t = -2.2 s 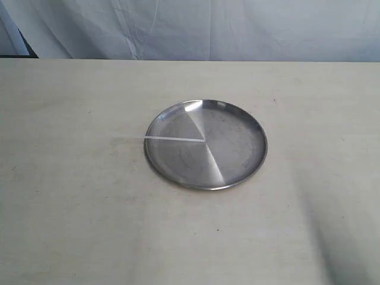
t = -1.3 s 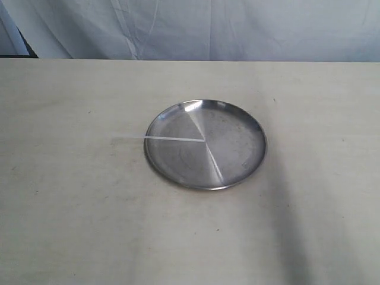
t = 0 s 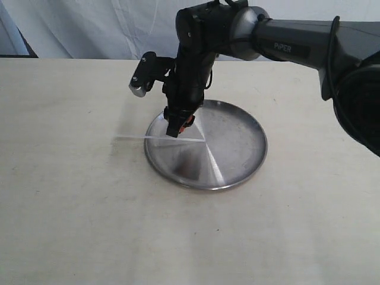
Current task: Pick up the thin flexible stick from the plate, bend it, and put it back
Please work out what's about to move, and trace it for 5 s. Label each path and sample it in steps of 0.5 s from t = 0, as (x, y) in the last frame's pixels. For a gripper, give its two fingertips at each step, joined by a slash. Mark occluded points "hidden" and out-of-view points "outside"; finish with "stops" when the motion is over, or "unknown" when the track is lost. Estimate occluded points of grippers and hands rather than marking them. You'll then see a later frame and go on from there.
thin translucent glow stick: (160, 138) (160, 138) (160, 138) (161, 138) (160, 120) (157, 102) (162, 108) (168, 144) (156, 169) (113, 185) (108, 176)
robot's left gripper: outside outside outside outside outside outside outside outside (64, 122)/(65, 115) (89, 124)/(86, 104) (113, 90)/(115, 83)
robot's right gripper: (174, 134)/(181, 115) (173, 146)/(181, 121) (174, 142)/(183, 113) (173, 148)/(176, 138) (173, 140)/(174, 138) (169, 102)/(171, 100) (175, 121)/(177, 120) (170, 183)/(172, 181) (150, 210)/(152, 208) (104, 221)/(107, 219) (97, 210)/(100, 208)

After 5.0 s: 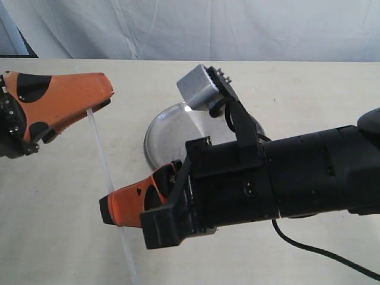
thin translucent glow stick: (108, 176) (108, 169) (106, 157) (106, 149) (118, 161) (170, 155) (181, 161) (203, 145) (211, 140) (214, 138) (216, 132)
robot's left gripper: (113, 90)/(115, 83) (128, 87)/(128, 87) (126, 85)/(126, 84) (124, 73)/(124, 72) (148, 78)/(148, 78) (196, 100)/(197, 100) (220, 81)/(222, 82) (224, 104)/(225, 105) (254, 74)/(255, 74) (224, 90)/(225, 91) (231, 80)/(232, 80)
robot's right gripper: (97, 210)/(100, 208) (99, 208)/(102, 206) (90, 203)/(133, 182) (102, 217)/(132, 199) (76, 258)/(78, 257) (144, 202)/(145, 201) (151, 234)/(152, 233) (198, 223)/(199, 222) (215, 173)/(216, 172) (207, 185)/(208, 185) (226, 186)/(227, 185)

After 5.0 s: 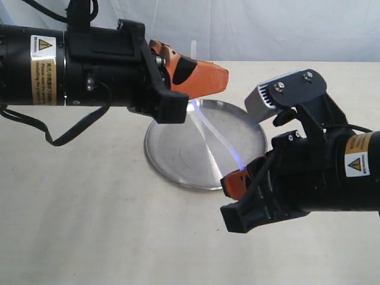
thin translucent glow stick: (216, 132) (209, 137) (205, 139) (204, 140) (206, 145) (213, 150) (231, 141) (217, 126) (203, 132) (202, 132) (201, 134)
robot's left gripper: (231, 80)/(232, 80) (213, 92)/(214, 93) (207, 109)/(208, 110) (204, 86)/(205, 87) (199, 81)/(201, 82) (169, 54)/(198, 72) outside outside outside outside outside
robot's right gripper: (226, 186)/(227, 185) (186, 192)/(187, 191) (229, 168)/(230, 167) (224, 185)/(225, 185) (225, 188)/(226, 187) (233, 193)/(234, 192) (256, 179)/(257, 178) (227, 143)/(228, 143) (218, 148)/(219, 148) (215, 140)/(215, 140) (218, 151)/(219, 150)

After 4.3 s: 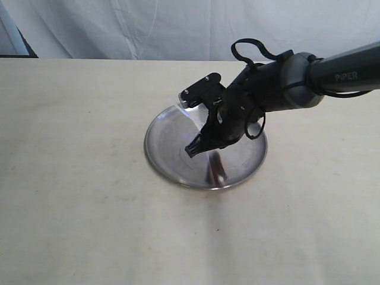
robot's right gripper: (216, 142)/(217, 142) (215, 142)/(216, 141) (207, 157)/(229, 142) (208, 138)/(238, 121) (245, 79)/(248, 78) (300, 97)/(301, 97) (319, 82)/(319, 82) (377, 98)/(377, 98) outside outside outside

